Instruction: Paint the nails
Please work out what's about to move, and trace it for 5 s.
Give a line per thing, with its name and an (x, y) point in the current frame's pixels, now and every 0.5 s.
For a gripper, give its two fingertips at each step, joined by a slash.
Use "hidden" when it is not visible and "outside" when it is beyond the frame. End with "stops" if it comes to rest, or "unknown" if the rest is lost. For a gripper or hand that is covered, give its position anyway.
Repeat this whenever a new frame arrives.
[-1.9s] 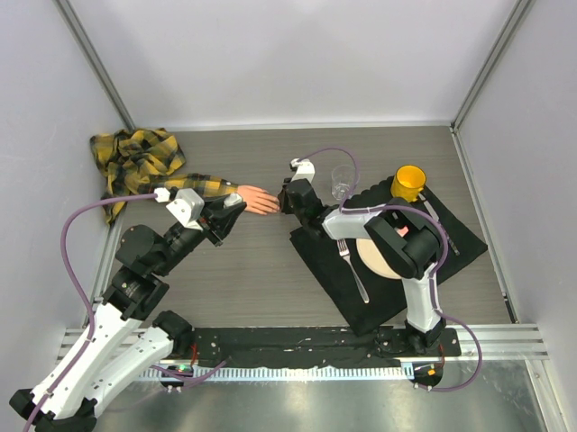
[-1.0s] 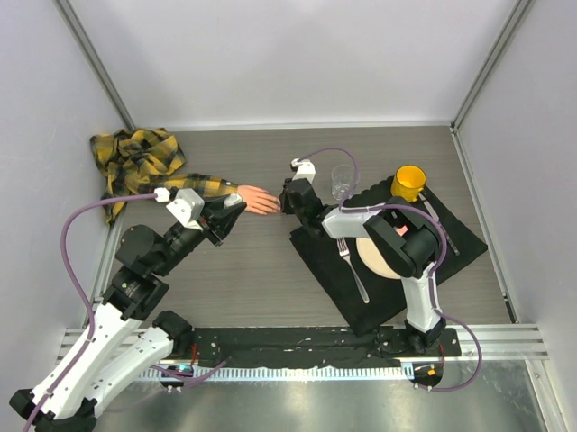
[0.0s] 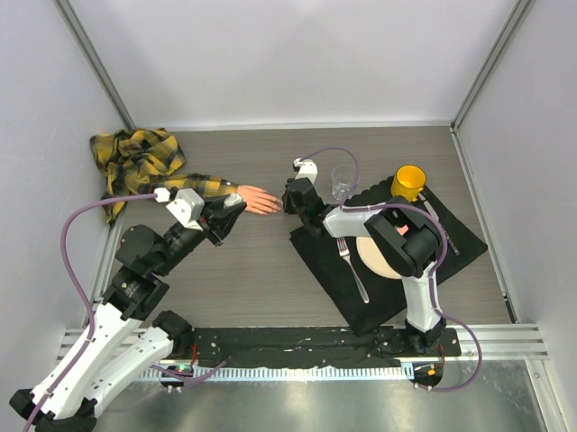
nail polish bottle: (233, 200) (233, 200) (235, 202) (245, 219) (241, 265) stops
white brush cap: hidden hidden hidden (302, 196) (276, 237) (264, 246) (255, 250) (250, 245) (250, 244) (247, 247) (245, 249)
robot's left gripper: (239, 196)/(245, 202) (239, 196)/(245, 202) (242, 198)/(248, 204) (251, 215)/(256, 222) (251, 262)/(253, 271) stops
robot's right gripper: (286, 197)/(290, 197) (285, 197)/(288, 197) (292, 196)/(295, 196) (308, 192)/(312, 192) (277, 235)/(280, 232) (257, 250)/(260, 247) (255, 252)/(257, 248) (250, 246)/(253, 242) (249, 245)/(252, 241) (247, 249)/(250, 245) (244, 251)/(247, 247)

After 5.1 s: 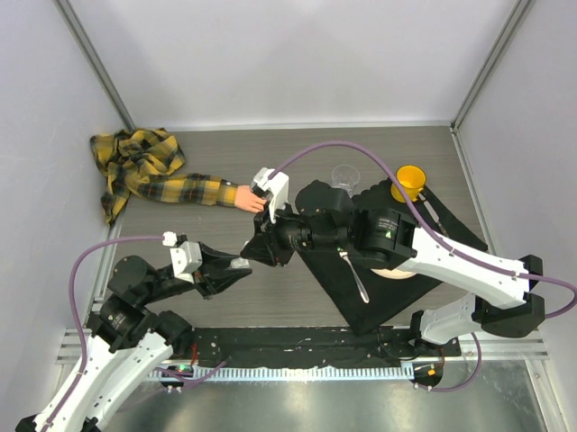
nail polish bottle: (240, 264) (239, 264) (239, 264) (237, 264) hidden hidden hidden (230, 253) (248, 238) (260, 226) (257, 225)
white brush cap: (244, 249) (244, 251) (243, 252) (241, 255) hidden hidden hidden (233, 243) (250, 229) (261, 217) (257, 215)
robot's left gripper: (249, 260)/(251, 268) (249, 261)/(251, 269) (249, 261)/(251, 269) (249, 261)/(251, 269) (247, 262)/(250, 270) (237, 257)/(241, 263) (236, 255)/(240, 262) (238, 250)/(242, 257) (264, 234)/(266, 242) (268, 225)/(270, 233) (266, 224)/(268, 232)
robot's right gripper: (244, 251)/(247, 247) (242, 254)/(245, 250) (243, 253)/(246, 249) (240, 260)/(243, 256) (238, 260)/(241, 256) (229, 254)/(233, 251) (220, 258)/(234, 249) (242, 267)/(268, 240) (263, 232)/(267, 206) (274, 233)/(268, 207) (267, 222)/(261, 203)

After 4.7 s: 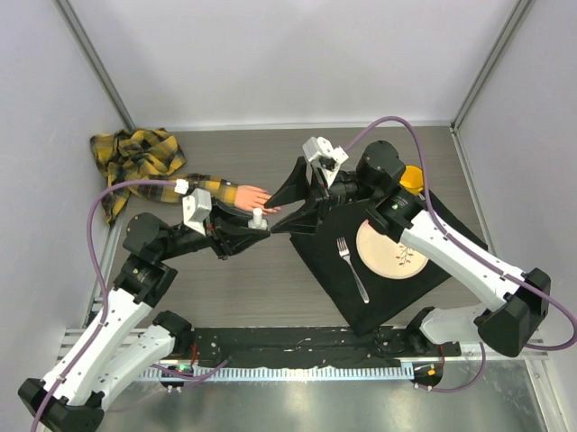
nail polish bottle: (258, 224) (256, 225) (254, 222) (253, 222) (248, 219) (231, 205) hidden (251, 220) (251, 225) stops
white brush cap: (258, 214) (256, 215) (255, 212) (255, 212) (250, 208) (231, 195) (238, 203) (249, 209) (251, 215) stops
robot's left gripper: (266, 224)/(268, 232) (266, 224)/(267, 232) (265, 221)/(266, 229) (265, 222)/(266, 230) (265, 222)/(266, 230) (243, 203)/(248, 210) (247, 211)/(251, 218) (257, 218)/(260, 226) (261, 227)/(262, 235) stops
robot's right gripper: (271, 227)/(265, 205) (265, 221)/(259, 204) (260, 224)/(253, 208) (256, 225)/(251, 212) (252, 217)/(252, 215) (230, 202)/(231, 200) (231, 212)/(243, 205) (261, 204)/(273, 186) (256, 231)/(255, 212) (249, 226)/(248, 218) (249, 224)/(248, 219)

